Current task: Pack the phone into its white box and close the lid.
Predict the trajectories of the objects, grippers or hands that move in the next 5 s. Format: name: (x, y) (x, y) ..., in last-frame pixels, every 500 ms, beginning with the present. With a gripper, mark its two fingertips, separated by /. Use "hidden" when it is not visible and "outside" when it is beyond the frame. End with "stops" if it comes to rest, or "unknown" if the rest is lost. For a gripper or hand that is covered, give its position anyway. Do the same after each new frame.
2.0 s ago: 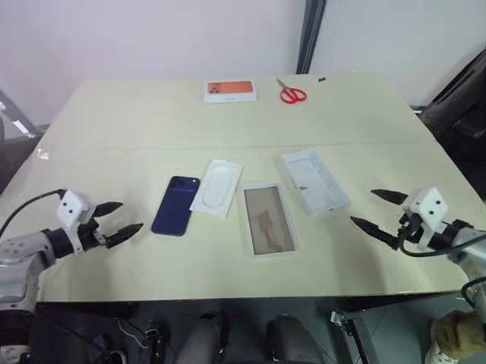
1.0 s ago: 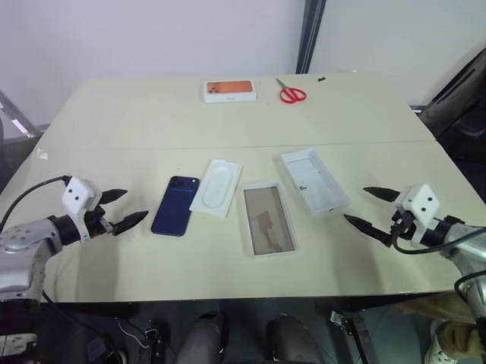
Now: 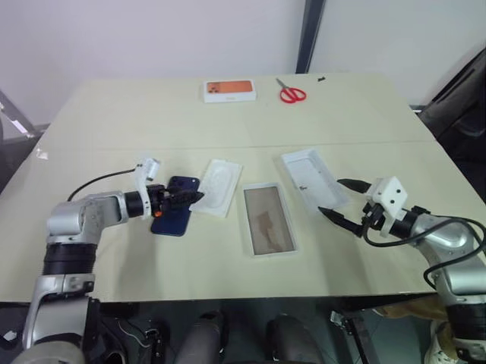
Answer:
white insert tray: (216, 187) (218, 188) (222, 190) (221, 188) (220, 185) (219, 177) (225, 171) (231, 165) (239, 167) (252, 178) (252, 186)
white box base: (269, 218) (269, 218) (269, 218) (270, 218) (270, 218) (273, 218) (265, 206) (257, 194) (254, 189) stops
left gripper: (194, 195)/(205, 194) (213, 196)/(218, 193) (219, 198)/(222, 196) (215, 198)/(218, 197) (211, 198)/(213, 197) (207, 193)/(209, 191) (213, 188)/(215, 186) (219, 183)/(221, 182) (227, 184)/(229, 183) (239, 193)/(241, 192) (232, 192)/(245, 183)
right gripper: (336, 180)/(317, 207) (339, 180)/(318, 206) (339, 179)/(317, 204) (323, 185)/(306, 213) (308, 192)/(295, 223) (280, 209)/(272, 244) (269, 209)/(264, 235) (257, 209)/(255, 226) (267, 198)/(263, 223) (300, 180)/(289, 207) (288, 170)/(276, 196)

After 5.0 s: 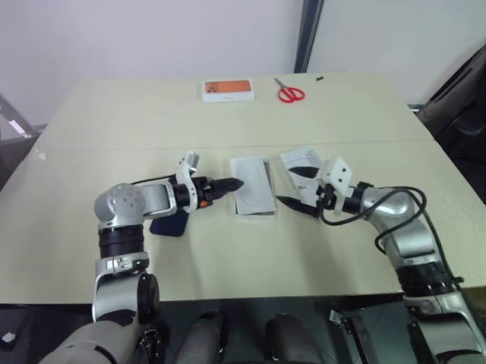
left gripper: (232, 192)/(245, 183) (211, 181)/(226, 184) (191, 171)/(208, 185) (194, 170)/(211, 185) (194, 170)/(212, 185) (195, 170)/(213, 184) (195, 170)/(213, 184) (193, 172)/(210, 186) (182, 180)/(195, 193) (152, 198)/(158, 195) (163, 202)/(169, 199)
right gripper: (288, 170)/(276, 196) (271, 171)/(264, 185) (254, 171)/(253, 174) (252, 176)/(251, 178) (251, 183)/(250, 185) (249, 198)/(247, 200) (249, 186)/(248, 188) (251, 190)/(250, 193) (244, 185)/(242, 187) (199, 190)/(197, 193) (195, 206)/(194, 209)

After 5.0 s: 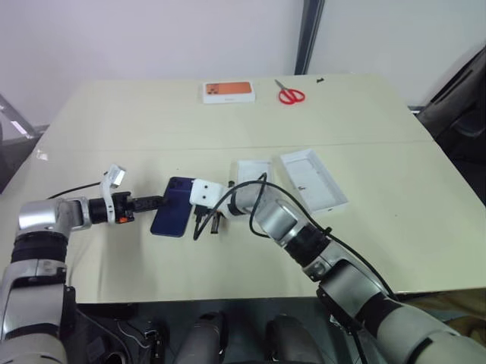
dark blue phone: (175, 206) (185, 208) (185, 204) (183, 206) (186, 203) (178, 197) (193, 183) (197, 183) (206, 174) (209, 181) (213, 190)
white insert tray: (254, 189) (254, 189) (254, 189) (254, 189) (254, 189) (254, 189) (254, 189) (254, 189) (225, 196) (220, 198) (220, 197)
white box base: (254, 189) (254, 189) (254, 189) (254, 189) (254, 189) (254, 189) (254, 189) (254, 190) (225, 198) stops
left gripper: (163, 202)/(169, 199) (175, 206)/(182, 202) (187, 206)/(193, 202) (182, 208)/(187, 206) (183, 206)/(186, 203) (178, 199)/(181, 196) (192, 187)/(194, 184) (197, 186)/(199, 184) (204, 178)/(207, 176) (207, 185)/(210, 183) (210, 195)/(213, 193)
right gripper: (195, 206)/(194, 209) (199, 208)/(198, 211) (200, 208)/(200, 211) (200, 208)/(200, 211) (201, 209)/(200, 212) (210, 177)/(201, 196) (249, 205)/(248, 227) (252, 217)/(251, 221) (222, 225)/(220, 229) (234, 214)/(231, 227) (254, 199)/(249, 224)

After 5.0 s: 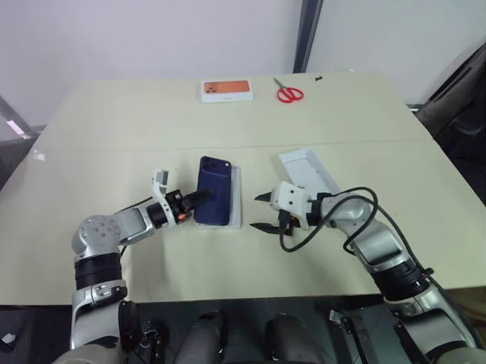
dark blue phone: (213, 190) (222, 193) (222, 196) (234, 196) (247, 197) (257, 197) stops
white box base: (221, 197) (221, 197) (221, 197) (233, 197) (246, 198) (256, 198) stops
white box lid with blue phone picture: (313, 180) (313, 180) (313, 180) (313, 180) (313, 180) (313, 180) (315, 182) (319, 185) (319, 185) (322, 183) (323, 183)
left gripper: (210, 195)/(213, 193) (209, 196)/(218, 183) (198, 189)/(206, 184) (211, 192)/(217, 189) (224, 194)/(227, 194) (235, 196)/(236, 199) (235, 197)/(236, 200) (237, 198)/(238, 200) (234, 196)/(235, 199) (222, 193)/(225, 195) (213, 188)/(219, 201)
right gripper: (254, 199)/(249, 224) (253, 199)/(248, 224) (253, 193)/(247, 217) (260, 189)/(256, 205) (268, 186)/(265, 194) (276, 184)/(274, 186) (281, 191)/(279, 193) (276, 187)/(275, 189) (285, 192)/(283, 194) (293, 190)/(290, 197) (298, 191)/(293, 195)

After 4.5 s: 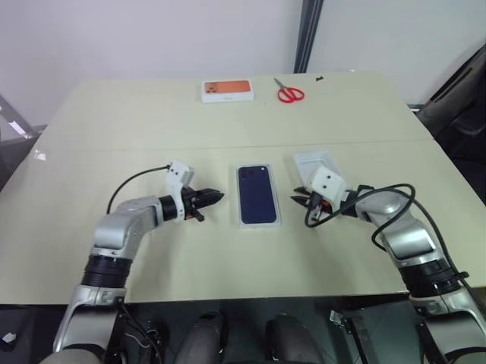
white box lid with blue phone picture: (322, 183) (323, 183) (324, 184) (323, 183) (323, 183) (322, 182) (297, 162) (257, 129) (235, 164) (228, 181) (235, 186)
left gripper: (222, 193)/(225, 195) (213, 188)/(219, 201) (203, 182)/(213, 206) (200, 182)/(213, 210) (202, 182)/(216, 209) (204, 181)/(218, 207) (202, 180)/(217, 206) (198, 179)/(214, 203) (192, 174)/(209, 197) (198, 176)/(213, 196) (220, 187)/(226, 196)
right gripper: (293, 190)/(290, 197) (298, 191)/(293, 195) (303, 192)/(296, 192) (304, 195)/(296, 195) (304, 192)/(298, 192) (304, 188)/(300, 188) (282, 171)/(279, 170) (247, 144)/(244, 141) (229, 173)/(226, 169) (224, 185)/(221, 180) (233, 182)/(229, 176)

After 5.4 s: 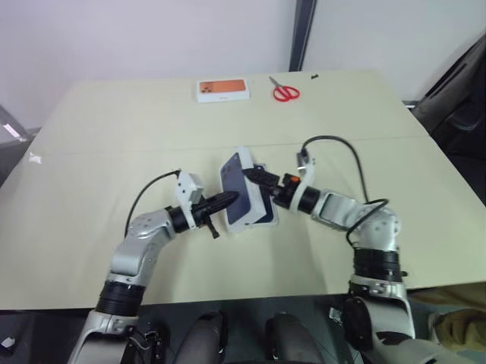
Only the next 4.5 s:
white box lid with blue phone picture: (242, 189) (241, 199) (242, 199) (244, 199) (256, 190) (262, 187) (264, 189) stops
left gripper: (237, 193)/(239, 195) (226, 188)/(228, 190) (218, 211)/(220, 213) (224, 212)/(227, 215) (235, 200)/(237, 202) (240, 196)/(241, 198) (242, 195)/(244, 197) (239, 187)/(241, 190) (247, 188)/(249, 191) (251, 190)/(253, 193)
right gripper: (247, 179)/(242, 171) (285, 175)/(274, 180) (267, 182)/(265, 184) (262, 183)/(261, 185) (272, 177)/(270, 179) (281, 179)/(279, 181) (284, 181)/(283, 184) (292, 172)/(291, 175) (285, 181)/(283, 184) (280, 187)/(279, 189)

